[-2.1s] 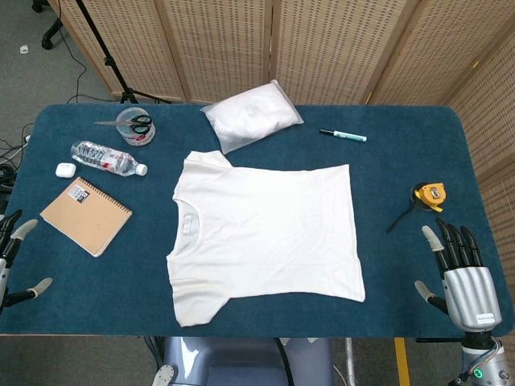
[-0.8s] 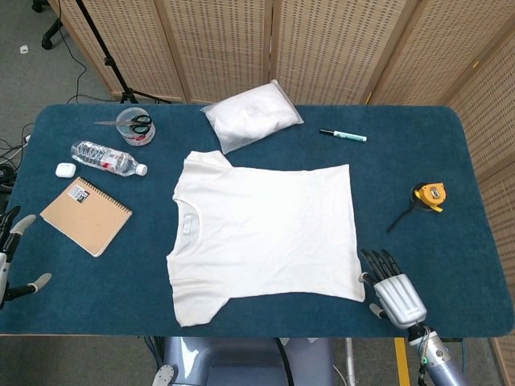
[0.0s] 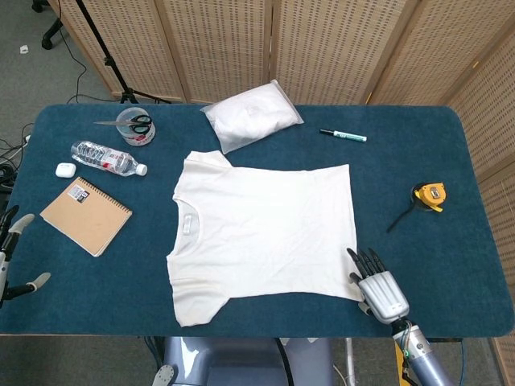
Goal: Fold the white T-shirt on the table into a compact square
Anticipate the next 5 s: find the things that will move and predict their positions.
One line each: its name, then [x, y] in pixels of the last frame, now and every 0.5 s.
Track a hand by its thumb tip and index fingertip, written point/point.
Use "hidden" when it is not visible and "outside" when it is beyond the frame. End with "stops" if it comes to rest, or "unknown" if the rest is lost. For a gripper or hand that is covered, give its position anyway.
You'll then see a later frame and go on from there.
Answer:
white T-shirt: [262, 234] [262, 234] [262, 234] [262, 234] [262, 234] [262, 234] [262, 234] [262, 234] [262, 234] [262, 234] [256, 243]
left robot hand: [49, 274]/[33, 215] [49, 274]/[33, 215] [51, 274]/[36, 216] [75, 284]/[70, 232] [137, 311]/[159, 284] [164, 321]/[187, 301] [178, 324]/[196, 309] [184, 320]/[196, 311] [185, 318]/[191, 314] [180, 317]/[184, 314] [172, 334]/[180, 330]
right robot hand: [360, 304]/[351, 281] [356, 298]/[348, 282] [353, 297]/[347, 285] [352, 296]/[348, 287] [352, 295]/[349, 288] [353, 295]/[350, 288] [354, 294]/[351, 288] [354, 294]/[352, 288] [353, 294]/[350, 288] [347, 295]/[343, 289] [345, 315]/[340, 308]

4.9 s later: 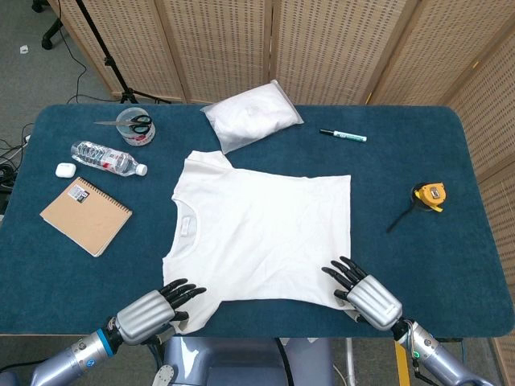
white T-shirt: [257, 240] [252, 255] [249, 265] [252, 258] [256, 240] [257, 232] [256, 230] stops
left robot hand: [174, 330]/[181, 326] [166, 349]/[174, 345] [161, 359]/[171, 354] [165, 322]/[174, 315] [178, 257]/[185, 250] [189, 224]/[194, 217] [193, 214]/[198, 207] [195, 203]/[200, 197] [196, 187]/[200, 180] [196, 170]/[200, 164] [197, 171]/[208, 145]
right robot hand: [345, 310]/[340, 303] [347, 332]/[339, 326] [347, 345]/[339, 339] [355, 316]/[348, 308] [364, 261]/[358, 251] [361, 231]/[355, 220] [353, 225]/[347, 198] [360, 232]/[358, 181] [384, 240]/[388, 186] [398, 240]/[405, 185] [398, 239]/[406, 184]

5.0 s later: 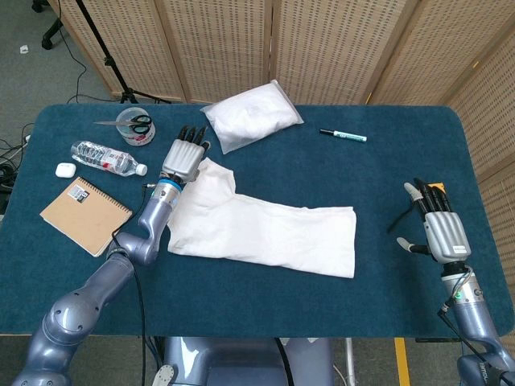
left robot hand: [197, 171]/[208, 145] [196, 165]/[208, 125] [147, 181]/[156, 135] [91, 210]/[88, 160] [86, 216]/[79, 165] stops
right robot hand: [398, 239]/[406, 184] [394, 244]/[398, 189] [373, 270]/[354, 235] [360, 283]/[338, 261] [364, 283]/[346, 265] [361, 281]/[343, 264] [357, 280]/[339, 262] [354, 277]/[340, 263] [346, 271]/[335, 261] [347, 270]/[337, 263] [359, 275]/[350, 268]

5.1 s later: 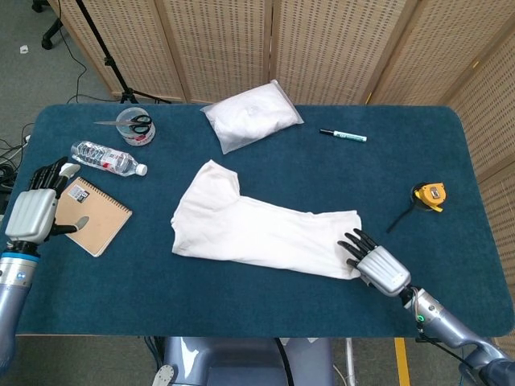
white T-shirt: [258, 229] [296, 244] [325, 251] [349, 256] [346, 255] [327, 253] [316, 252] [312, 252] stops
left robot hand: [89, 218]/[80, 166] [92, 220]/[85, 170] [95, 221]/[89, 170] [96, 221]/[90, 170] [97, 222]/[91, 171] [95, 222]/[89, 171] stops
right robot hand: [361, 276]/[352, 269] [407, 286]/[399, 277] [443, 289]/[437, 280] [471, 288]/[466, 278] [433, 279]/[426, 269] [357, 270]/[348, 261] [307, 273]/[298, 265] [283, 285]/[274, 277] [274, 286]/[263, 278] [270, 290]/[251, 274] [279, 273]/[254, 246]

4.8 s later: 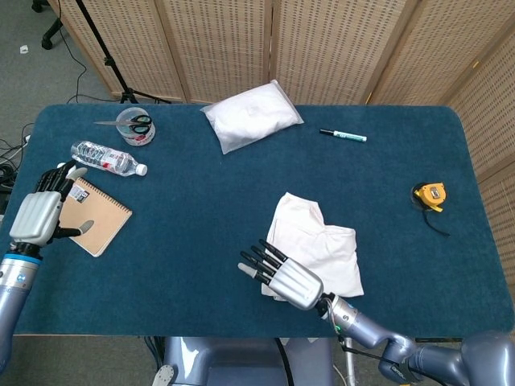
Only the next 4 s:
right robot hand: [269, 291]/[239, 265] [290, 253]/[270, 223] [292, 238]/[280, 214] [291, 238]/[281, 221] [289, 236]/[284, 226] [288, 235]/[282, 225] [282, 232]/[273, 218] [293, 234]/[277, 200] [300, 236]/[279, 188]

